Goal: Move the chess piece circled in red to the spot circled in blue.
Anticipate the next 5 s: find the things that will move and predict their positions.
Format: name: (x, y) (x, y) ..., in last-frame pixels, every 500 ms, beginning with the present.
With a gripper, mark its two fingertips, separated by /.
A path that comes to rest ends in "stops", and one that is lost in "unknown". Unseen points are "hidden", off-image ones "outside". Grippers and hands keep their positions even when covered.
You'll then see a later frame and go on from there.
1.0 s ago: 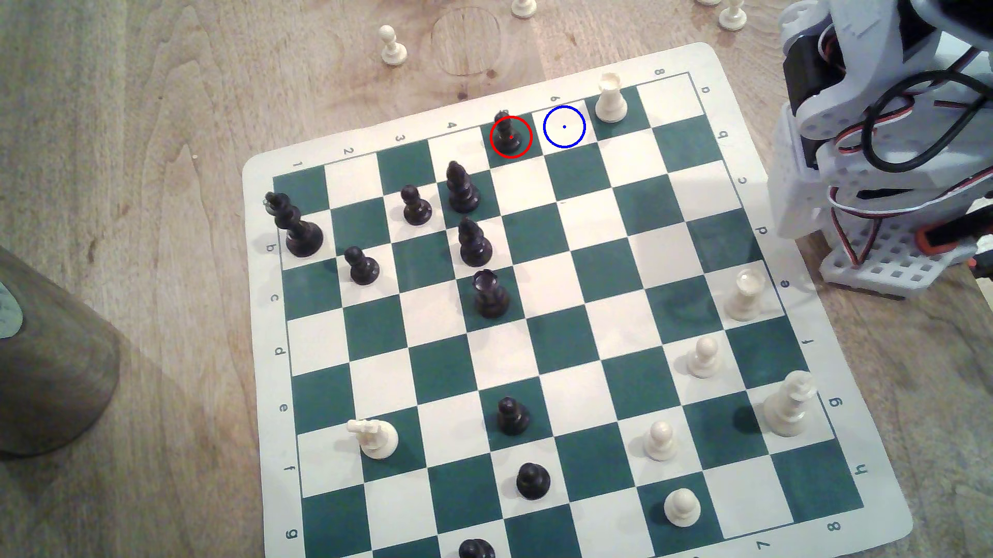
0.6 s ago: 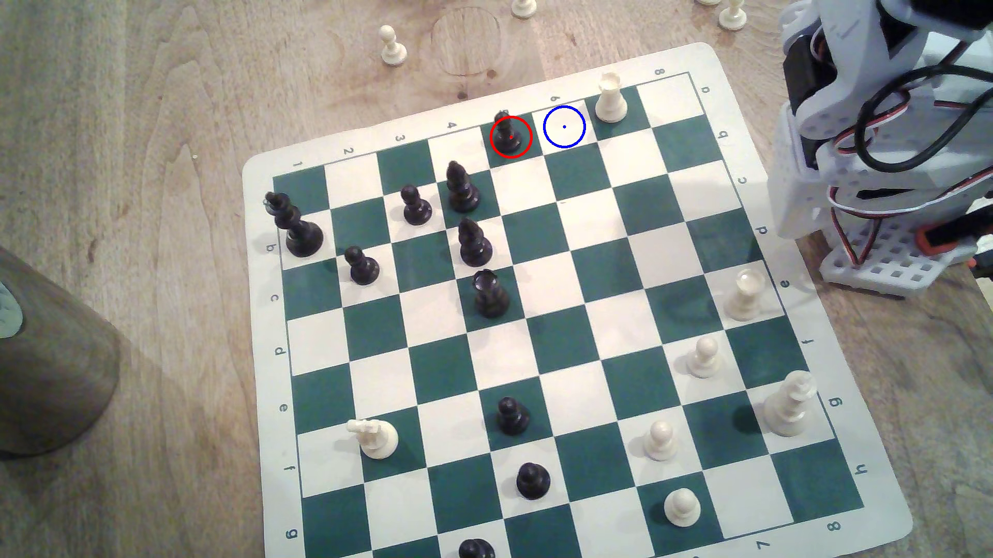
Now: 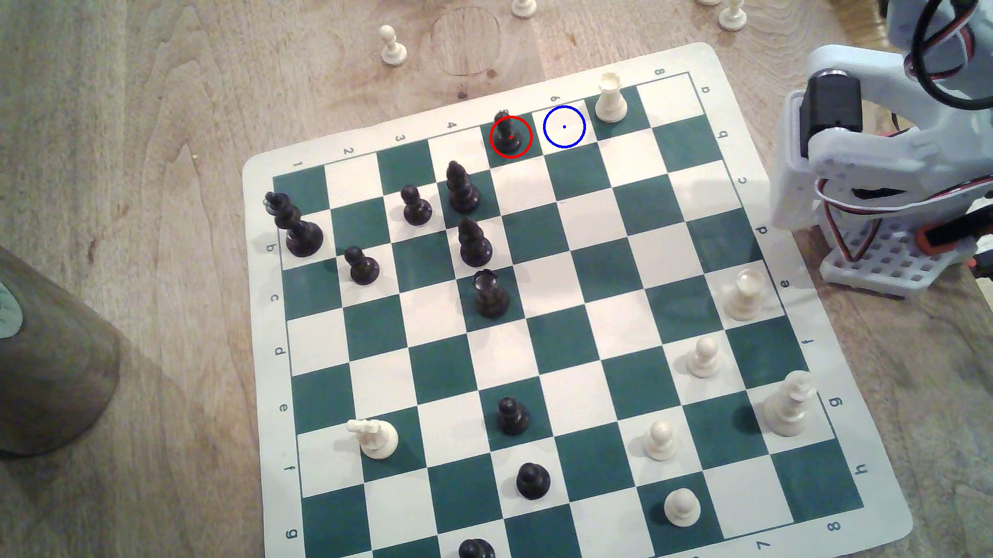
gripper: outside outside (583, 71)/(584, 71) (549, 85)/(550, 84) (542, 131)/(558, 110) (554, 175)/(568, 156) (546, 187)/(561, 166) (532, 177)/(547, 157) (519, 171)/(532, 154) (519, 170)/(525, 163) (516, 155)/(522, 149)

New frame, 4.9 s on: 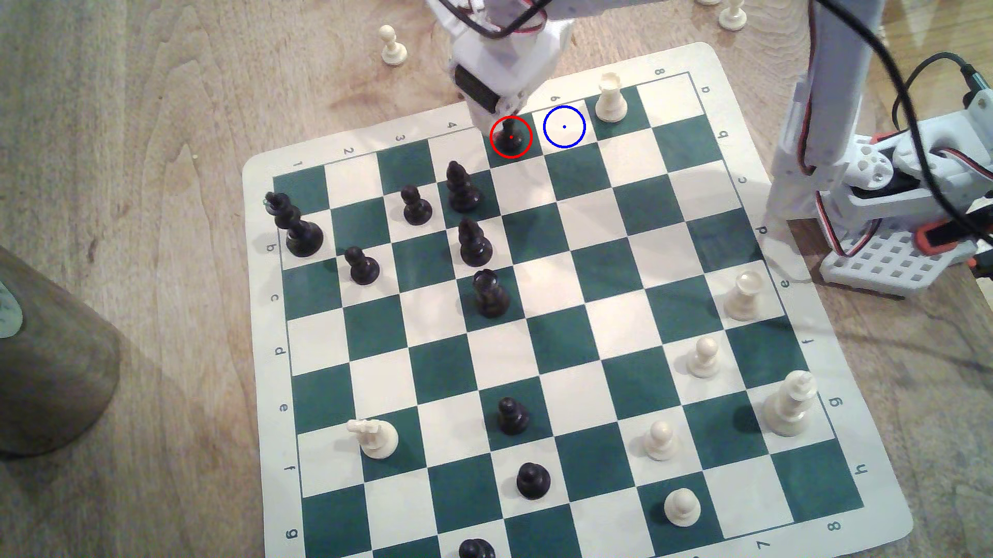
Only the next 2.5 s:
black pawn: (509, 133) (490, 74) (574, 93) (571, 118) (565, 119) (562, 119)
gripper: (520, 167)/(525, 161) (513, 113)/(518, 106) (588, 140)/(593, 133) (582, 159)/(587, 153) (571, 157)/(576, 151) (572, 160)/(578, 153)

